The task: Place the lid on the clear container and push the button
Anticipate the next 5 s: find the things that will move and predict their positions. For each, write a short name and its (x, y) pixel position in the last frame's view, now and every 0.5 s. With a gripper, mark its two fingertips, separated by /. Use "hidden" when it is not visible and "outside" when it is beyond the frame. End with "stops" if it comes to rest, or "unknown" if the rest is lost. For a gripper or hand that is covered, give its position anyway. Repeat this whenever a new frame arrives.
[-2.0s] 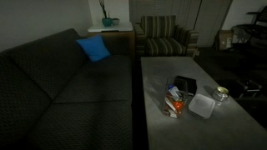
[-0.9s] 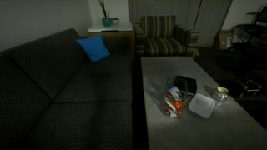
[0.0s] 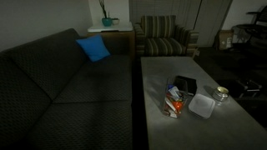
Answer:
gripper: outside outside outside outside outside/(258, 24) outside/(258, 14) (253, 27)/(234, 29) (223, 58)/(209, 63) (222, 72)/(210, 78) (227, 84)/(215, 91) (226, 82)/(214, 90)

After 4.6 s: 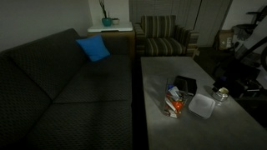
gripper: (227, 83)/(215, 90) (224, 82)/(213, 89) (215, 84)/(206, 92) (211, 92)/(204, 102) (209, 100)/(203, 111) (204, 99)/(198, 108) (203, 97)/(197, 106) (201, 99)/(195, 108) (201, 99)/(195, 108) (202, 99)/(195, 108) (207, 100)/(199, 107)

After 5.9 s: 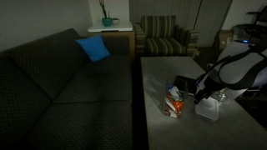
gripper: (205, 98)/(196, 103) (206, 92)/(197, 97) (210, 93)/(202, 99) (212, 97)/(207, 104) (208, 103)/(203, 111) (204, 98)/(199, 106) (205, 94)/(200, 103) (211, 100)/(207, 109) (208, 101)/(204, 110) (207, 100)/(202, 109) (203, 97)/(199, 106)

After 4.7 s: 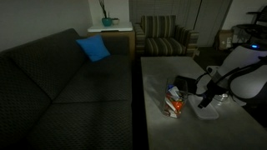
white lid with button: (203, 107) (203, 107) (203, 107) (203, 107) (202, 107) (202, 106) (201, 100) (200, 84) (195, 76) (184, 79) (175, 82)
gripper: (205, 98)/(200, 107) (204, 97)/(200, 107) (206, 101)/(201, 110) (204, 103)/(200, 112) (203, 103)/(200, 108) (202, 102)/(199, 108) (202, 97)/(199, 102) (202, 77)/(199, 83) (199, 72)/(194, 77) (187, 80)/(181, 83) (180, 78)/(172, 79)

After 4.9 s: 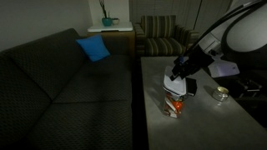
white lid with button: (175, 82) (177, 85) (176, 86) (179, 86) (182, 86) (184, 86) (185, 86) (185, 87) (186, 90) (188, 93) (191, 97)
clear container of snacks: (175, 98) (175, 98) (175, 98) (177, 98) (179, 98) (181, 98) (181, 98) (182, 99) (183, 101) (185, 104) (187, 107)
gripper: (179, 78)/(172, 79) (182, 82)/(174, 82) (181, 82)/(173, 83) (180, 81)/(173, 83) (185, 80)/(178, 83) (188, 82)/(181, 85) (188, 82)/(181, 85) (188, 82)/(182, 85) (190, 85)/(183, 88) (194, 93)/(186, 95) (195, 93)/(184, 96)

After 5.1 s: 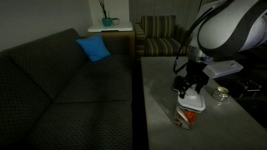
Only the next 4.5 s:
gripper: (196, 93)/(183, 97) (196, 93)/(183, 98) (192, 88)/(180, 94) (192, 79)/(181, 84) (195, 85)/(190, 87) (192, 89)/(192, 90) (193, 94)/(192, 94) (190, 95)/(190, 95) (190, 94)/(190, 94) (190, 92)/(190, 92)

